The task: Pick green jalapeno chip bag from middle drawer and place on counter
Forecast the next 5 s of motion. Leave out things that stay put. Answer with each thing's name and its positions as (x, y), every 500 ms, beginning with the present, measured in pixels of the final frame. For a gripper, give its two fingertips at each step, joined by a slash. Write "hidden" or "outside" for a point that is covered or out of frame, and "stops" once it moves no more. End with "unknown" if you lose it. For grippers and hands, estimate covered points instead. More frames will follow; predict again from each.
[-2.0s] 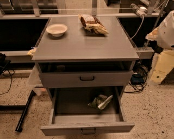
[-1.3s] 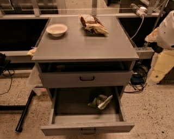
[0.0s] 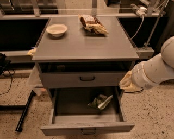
robot gripper: (119, 85)/(120, 87) (119, 86)/(119, 89) (114, 91)/(116, 94) (109, 92)/(110, 95) (108, 93)/(110, 96) (110, 96)/(111, 99) (111, 97)/(112, 100) (110, 99)/(111, 101) (107, 97)/(112, 106) (104, 95)/(111, 110) (101, 96)/(108, 111)

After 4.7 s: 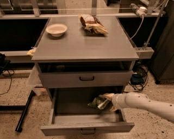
green jalapeno chip bag: (101, 102) (100, 102) (101, 102) (103, 100) (105, 99) (115, 97) (121, 94) (123, 88) (122, 67) (120, 49) (116, 43)
robot gripper: (103, 95)/(110, 110) (100, 96)/(107, 111) (101, 96)/(107, 109) (104, 95)/(109, 105) (107, 94)/(110, 102) (120, 93)/(122, 102) (126, 90)/(128, 100) (128, 84)/(130, 94) (127, 61)/(131, 73) (124, 41)/(129, 53) (120, 36)/(125, 48)

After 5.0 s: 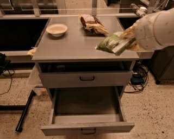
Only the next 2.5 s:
green jalapeno chip bag: (116, 43) (103, 39) (95, 38) (92, 39) (92, 40) (93, 42)
robot gripper: (120, 36)/(125, 48) (107, 32)/(111, 42) (99, 32)/(103, 41) (95, 31)/(101, 42) (94, 26)/(103, 46) (92, 22)/(105, 49)

